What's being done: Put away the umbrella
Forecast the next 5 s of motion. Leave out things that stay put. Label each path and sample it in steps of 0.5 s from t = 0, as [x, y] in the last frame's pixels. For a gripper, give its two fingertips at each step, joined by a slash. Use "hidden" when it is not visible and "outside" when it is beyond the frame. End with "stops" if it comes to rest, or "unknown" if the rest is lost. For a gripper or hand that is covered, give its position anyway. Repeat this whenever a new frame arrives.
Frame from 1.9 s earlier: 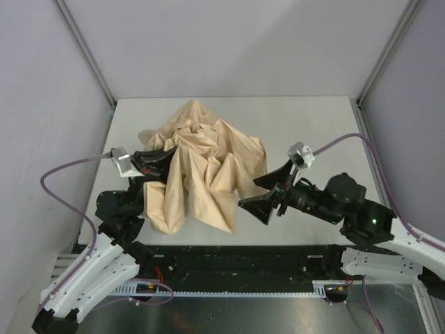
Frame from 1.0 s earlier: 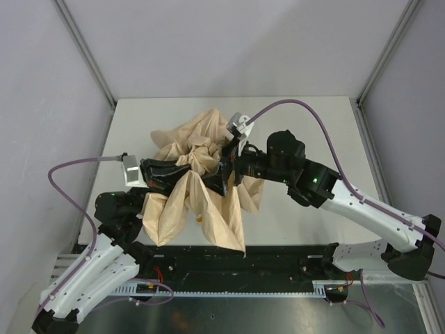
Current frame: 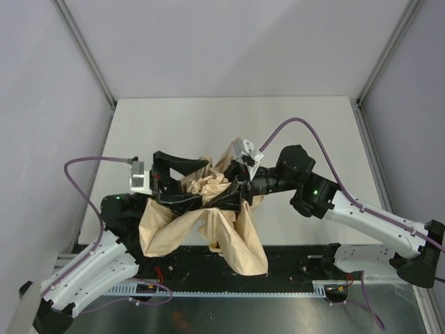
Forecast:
beige folding umbrella: [209, 211] [225, 210] [243, 201] [247, 199] [251, 196] [247, 191] [251, 193] [255, 196] [255, 186] [263, 176] [279, 168]
robot's left gripper: [206, 160]/[212, 190] [178, 146]/[191, 171] [165, 139]/[183, 162] [185, 146]/[202, 153] [236, 154]/[236, 154] [208, 145]/[217, 164] [180, 160]/[196, 169] [229, 164]/[230, 165] [236, 156]/[240, 162] [191, 142]/[209, 152] [227, 180]/[241, 191]
robot's right gripper: [205, 203]/[204, 198] [224, 197]/[225, 193] [240, 182]/[241, 178] [248, 181]/[249, 177] [245, 178]/[245, 174] [245, 171]/[245, 167] [248, 171]/[249, 168] [250, 177]/[251, 174] [243, 165]/[245, 163] [264, 147]/[268, 147] [281, 142]/[285, 142]

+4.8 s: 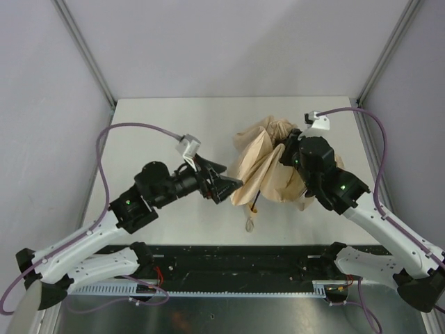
beige folding umbrella: [278, 168] [281, 167] [279, 166] [271, 170] [277, 163] [282, 164] [280, 172] [276, 180] [267, 184] [262, 183] [251, 194]
robot's left gripper: [226, 167]/[242, 181] [234, 187]/[244, 192] [250, 183]/[250, 184] [230, 203]/[230, 204] [221, 191]/[217, 201] [209, 157]/[215, 173] [240, 171]/[257, 188] [238, 172]/[238, 172] [230, 176]/[230, 176] [202, 169]/[219, 189] [227, 160]/[245, 175]
robot's right gripper: [278, 142]/[282, 143] [283, 142]/[287, 143] [284, 142]/[288, 143] [267, 152]/[270, 150] [278, 141]/[282, 139] [280, 140]/[284, 139] [275, 146]/[279, 144] [262, 165]/[264, 162] [254, 173]/[255, 170] [254, 164]/[256, 162] [241, 181]/[241, 177]

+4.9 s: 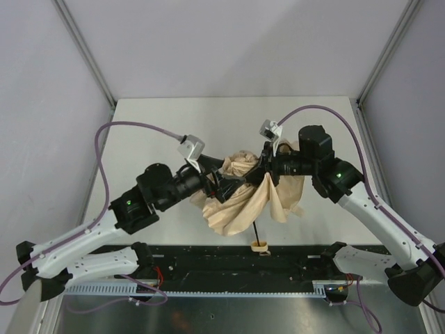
beige folding umbrella: [252, 193] [242, 200] [233, 203] [225, 201] [217, 192] [213, 193] [207, 188] [188, 185] [193, 183] [200, 182] [211, 184]
robot's left gripper: [225, 161]/[244, 177] [238, 161]/[248, 171] [245, 167]/[247, 169] [224, 164]/[226, 166] [209, 155]/[210, 157] [213, 156]/[215, 158] [216, 155]/[218, 158] [227, 165]/[228, 165] [228, 162]/[228, 162] [233, 167]/[233, 167] [234, 168]/[234, 168]
robot's right gripper: [242, 179]/[243, 176] [234, 194]/[235, 190] [233, 193]/[234, 190] [247, 169]/[261, 153] [283, 148]/[302, 142] [236, 198]/[242, 177] [208, 200]/[216, 177] [198, 200]/[205, 176] [205, 199]/[214, 175] [198, 194]/[203, 169] [199, 194]/[199, 187]

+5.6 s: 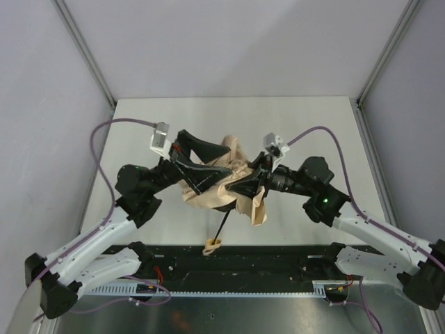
beige folding umbrella: [225, 187] [250, 165] [258, 162] [256, 167] [277, 144] [291, 118] [263, 166] [253, 193] [250, 206] stops
robot's left gripper: [229, 148]/[231, 168] [212, 151]/[225, 168] [236, 164]/[251, 175] [231, 164]/[231, 164] [187, 160]/[207, 171] [172, 170]/[190, 178] [185, 189]/[197, 192] [195, 202]/[204, 200] [203, 218]/[215, 204] [214, 222]/[220, 205] [224, 214]/[225, 203]
robot's right gripper: [225, 184]/[226, 179] [252, 158]/[256, 155] [250, 160]/[255, 157] [253, 167]/[257, 162] [268, 147]/[272, 143] [270, 117]/[275, 113] [241, 199]/[241, 193] [232, 211]/[234, 206] [226, 221]/[228, 217] stops

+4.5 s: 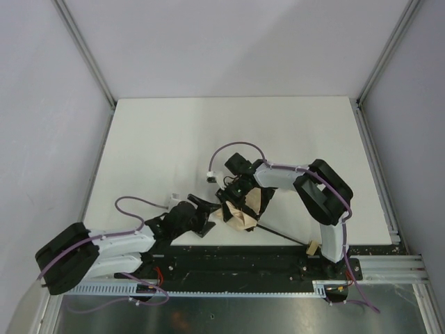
beige folding umbrella: [250, 206] [251, 205] [252, 204] [256, 200] [254, 198] [244, 191] [241, 189] stops
robot's left gripper: [214, 222]/[220, 205] [224, 213]/[225, 203] [224, 208]/[226, 202] [224, 208]/[225, 203] [222, 209]/[223, 203] [212, 211]/[214, 200] [209, 207]/[208, 189] [212, 213]/[216, 193] [217, 200]/[218, 196] stops
robot's right gripper: [225, 221]/[227, 218] [225, 219]/[227, 215] [221, 214]/[231, 200] [229, 223]/[241, 201] [244, 200]/[244, 200] [232, 192]/[232, 192] [228, 190]/[228, 190] [226, 190]/[226, 190] [225, 192]/[225, 192] [225, 191]/[239, 176] [256, 163]/[278, 163]

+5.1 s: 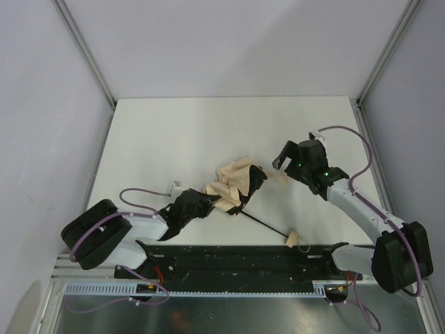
beige folding umbrella: [239, 189] [239, 190] [239, 188] [238, 189] [237, 191] [236, 189] [232, 184] [230, 180] [228, 176] stops
robot's left gripper: [217, 200]/[218, 197] [217, 202]/[218, 199] [217, 202]/[218, 199] [215, 205]/[216, 202] [215, 207]/[216, 204] [215, 207]/[216, 204] [211, 207]/[212, 204] [192, 195]/[195, 177] [187, 202]/[191, 184] [197, 198]/[204, 180] [201, 188]/[204, 178]
robot's right gripper: [273, 163]/[293, 173] [270, 166]/[277, 183] [261, 140]/[261, 140] [247, 133]/[263, 137] [253, 167]/[276, 158] [222, 226]/[229, 203] [218, 206]/[220, 202] [215, 198]/[217, 194] [210, 191]/[212, 188] stops

